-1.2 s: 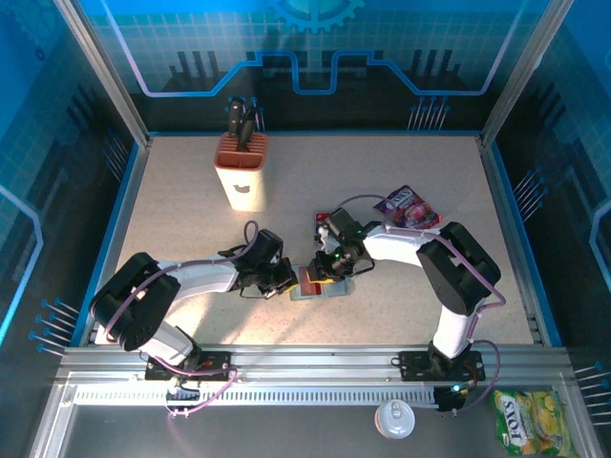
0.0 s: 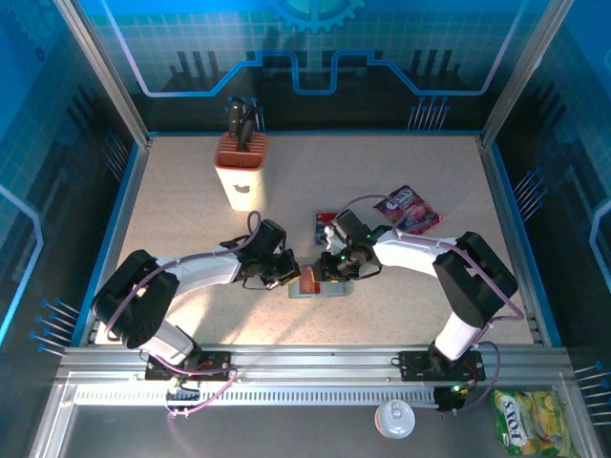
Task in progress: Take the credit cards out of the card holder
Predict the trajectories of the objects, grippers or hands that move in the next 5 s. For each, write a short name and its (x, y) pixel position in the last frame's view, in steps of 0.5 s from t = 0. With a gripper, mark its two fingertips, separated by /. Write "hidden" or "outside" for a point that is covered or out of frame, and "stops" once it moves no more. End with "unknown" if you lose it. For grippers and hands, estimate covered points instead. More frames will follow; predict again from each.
red credit card: (309, 281) (309, 281) (309, 281) (309, 281) (309, 280) (309, 280) (313, 277) (325, 274) (336, 266) (346, 252) (342, 236)
robot's right gripper: (316, 279)/(323, 280) (317, 279)/(325, 279) (315, 278)/(322, 279) (314, 279)/(321, 281) (313, 278)/(318, 280) (315, 278)/(318, 279) (321, 276)/(322, 277) (330, 275)/(331, 275) (342, 267)/(343, 267) (353, 254)/(354, 254) (349, 237)/(349, 237)

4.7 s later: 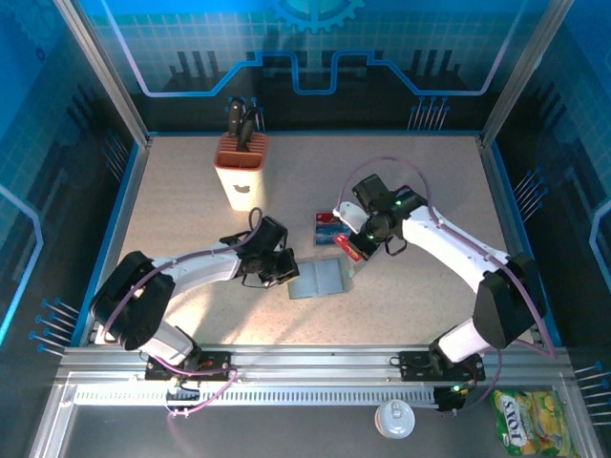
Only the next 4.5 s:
red credit card: (349, 246) (339, 228) (336, 209) (333, 209) (333, 218) stops
robot's left gripper: (296, 276)/(296, 275) (290, 277)/(290, 277) (281, 276)/(282, 276) (277, 277)/(277, 277) (272, 273)/(275, 271) (251, 262)/(269, 253) (216, 250)/(246, 236) (189, 236)/(222, 226) (187, 223)/(220, 217) (193, 214)/(226, 211)
robot's right gripper: (355, 247)/(355, 246) (344, 227)/(344, 227) (341, 205)/(341, 205) (338, 206)/(338, 206) (340, 212)/(340, 209) (347, 217)/(353, 205) (363, 233)/(386, 210) (386, 230)/(417, 220) (391, 214)/(423, 208) (393, 215)/(425, 210)

